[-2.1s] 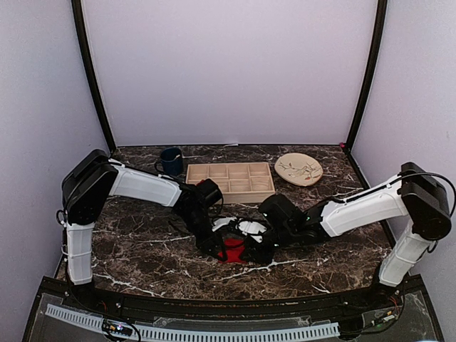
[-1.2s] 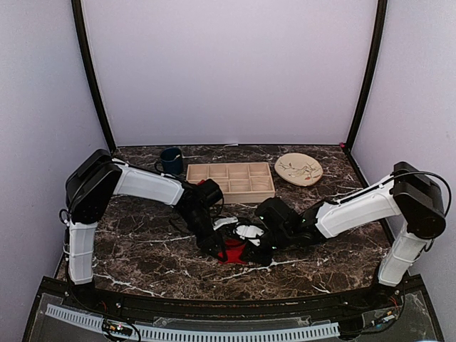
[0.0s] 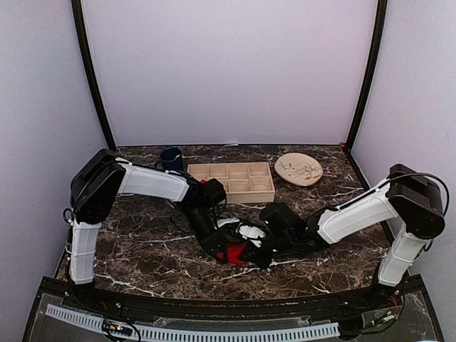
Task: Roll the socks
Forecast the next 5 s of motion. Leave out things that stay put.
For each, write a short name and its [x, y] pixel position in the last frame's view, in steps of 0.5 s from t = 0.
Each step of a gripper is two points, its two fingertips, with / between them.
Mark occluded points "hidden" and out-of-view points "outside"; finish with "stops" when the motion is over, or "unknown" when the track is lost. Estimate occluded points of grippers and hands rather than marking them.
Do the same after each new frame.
red sock: [233, 253] [232, 252] [230, 251] [228, 250] [227, 249] [227, 248] [227, 247] [226, 247] [223, 247] [220, 246] [218, 246]
robot's left gripper: [220, 260]/[223, 263] [216, 260]/[221, 264] [213, 259]/[218, 262] [210, 255]/[216, 259] [212, 254]/[220, 257] [214, 250]/[222, 253] [213, 248]/[220, 251] [210, 244]/[217, 245] [207, 241]/[214, 243] [201, 237]/[209, 240] [206, 234]/[211, 242]
robot's right gripper: [239, 258]/[240, 256] [238, 258]/[239, 256] [237, 258]/[238, 256] [237, 258]/[238, 256] [234, 256]/[235, 255] [234, 256]/[235, 255] [234, 255]/[235, 254] [235, 253]/[235, 252] [231, 253]/[232, 251] [229, 251]/[230, 250] [227, 249]/[228, 248]

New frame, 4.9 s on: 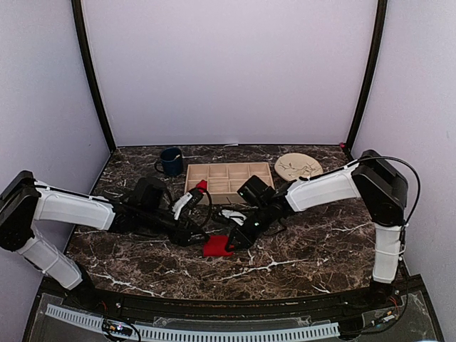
red sock: [218, 246] [218, 249] [219, 250] [220, 252] [221, 254] [221, 256] [222, 259] [223, 262] stops
robot's left gripper: [203, 232]/[209, 239] [212, 242]/[217, 252] [215, 247]/[219, 259] [214, 248]/[217, 259] [212, 250]/[215, 262] [212, 254]/[215, 265] [215, 261]/[215, 262] [218, 271]/[219, 271] [216, 268]/[216, 269] stops
robot's right gripper: [227, 249]/[228, 248] [227, 252]/[228, 251] [226, 253]/[227, 252] [228, 255]/[228, 254] [228, 257]/[229, 256] [230, 259]/[230, 259] [231, 260]/[231, 260] [227, 252]/[230, 251] [235, 243]/[238, 242] [249, 237]/[252, 234] [236, 259]/[239, 250]

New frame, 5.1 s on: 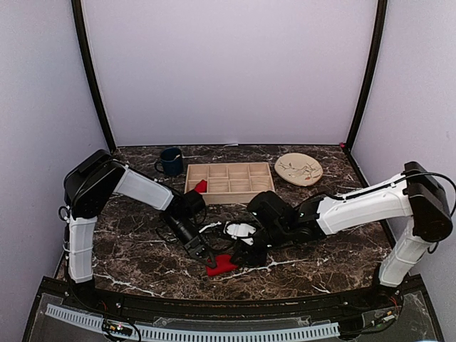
red sock: [222, 264] [220, 265] [219, 265] [218, 265] [215, 264] [214, 264] [213, 265] [212, 269] stops
robot's left gripper: [214, 266]/[214, 266] [213, 266]/[214, 266] [214, 266]/[214, 266] [212, 264]/[212, 264] [209, 247]/[212, 249] [198, 235]/[202, 238] [194, 232]/[200, 237] [185, 227]/[191, 234] [200, 253]/[205, 264] [205, 262]/[208, 276] [206, 265]/[208, 280]
robot's right gripper: [231, 262]/[234, 251] [227, 272]/[229, 259] [228, 271]/[229, 262] [226, 269]/[227, 267] [223, 269]/[223, 267] [221, 268]/[221, 266] [219, 268]/[220, 267] stops

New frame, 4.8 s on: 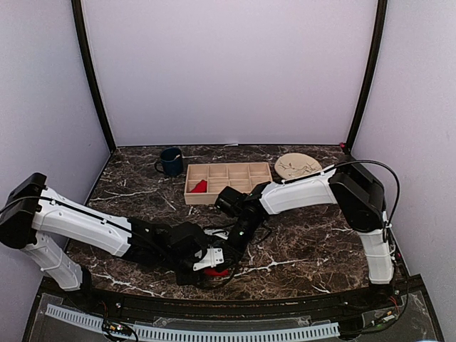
red sock: [213, 270] [213, 270] [215, 269] [216, 266] [207, 244] [207, 178] [217, 170] [220, 171] [222, 177] [223, 180] [223, 181]
robot's left gripper: [206, 264]/[208, 279] [211, 265]/[212, 277] [212, 270]/[213, 274] [212, 267]/[213, 270] [206, 243]/[207, 246] [205, 176]/[207, 178] [217, 169]/[219, 171] [218, 171]/[220, 174] [219, 179]/[220, 181] [220, 182]/[221, 184] [219, 183]/[221, 185]
robot's right gripper: [218, 270]/[219, 269] [218, 270]/[219, 270] [219, 271]/[221, 269] [232, 266]/[235, 263] [239, 248]/[243, 246] [240, 241]/[245, 238] [242, 236]/[247, 233] [242, 235]/[247, 232] stops

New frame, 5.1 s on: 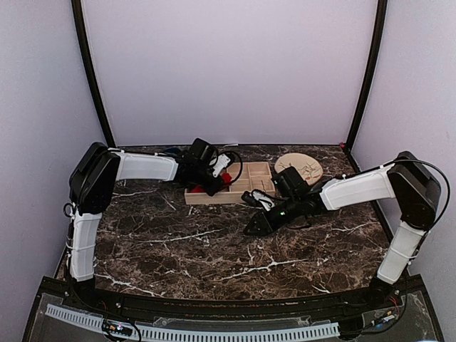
robot's left gripper: [219, 183]/[220, 185] [219, 187]/[221, 188] [221, 190]/[223, 191] [223, 192]/[224, 193] [217, 188]/[224, 191] [214, 186]/[222, 189] [218, 175]/[224, 178] [217, 184]/[221, 186] [219, 188]/[222, 190] [218, 187]/[223, 189] [209, 149]/[218, 153]
robot's right gripper: [245, 232]/[250, 229] [245, 233]/[250, 230] [245, 233]/[251, 230] [245, 233]/[251, 230] [243, 230]/[249, 227] [239, 232]/[253, 225] [237, 231]/[253, 224] [237, 231]/[252, 224] [237, 231]/[253, 224] [237, 231]/[253, 224] [235, 226]/[251, 219]

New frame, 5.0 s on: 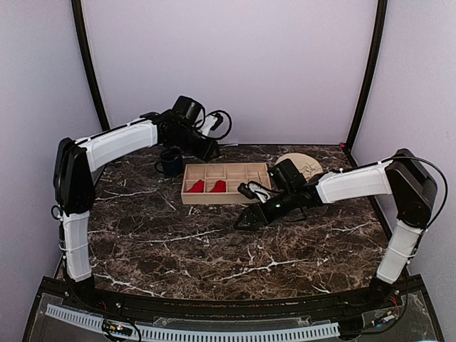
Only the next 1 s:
robot's left gripper: [211, 152]/[220, 156] [154, 152]/[171, 156] [126, 161]/[143, 161]
robot's right gripper: [235, 227]/[251, 219] [258, 184]/[282, 179] [297, 157]/[324, 157]

